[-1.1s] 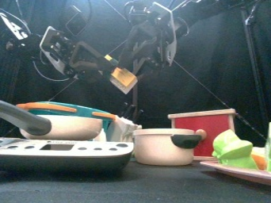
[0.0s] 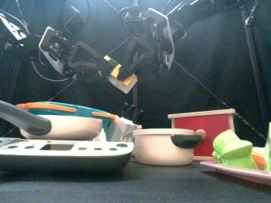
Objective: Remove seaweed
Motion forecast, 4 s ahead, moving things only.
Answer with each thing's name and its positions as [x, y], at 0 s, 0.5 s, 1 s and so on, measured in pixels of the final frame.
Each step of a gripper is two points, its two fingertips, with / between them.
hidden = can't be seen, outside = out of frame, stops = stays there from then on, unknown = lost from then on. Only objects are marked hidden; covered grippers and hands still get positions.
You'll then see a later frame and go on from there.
yellow and white toy egg sushi: [119, 76] [122, 82] [126, 87] [135, 93] [143, 98] [150, 107] [155, 116] [159, 124] [162, 133]
green toy seaweed band: [108, 70] [100, 64] [98, 63] stops
left gripper: [112, 69]/[105, 75] [104, 64]/[98, 68] [101, 63]/[95, 67] stops
right gripper: [120, 80]/[133, 80] [126, 86]/[135, 84] [130, 92]/[141, 89] [140, 97]/[149, 94] [149, 101]/[158, 98] [156, 110]/[164, 107] [161, 119]/[169, 115] [165, 126]/[173, 123] [170, 134]/[177, 130]

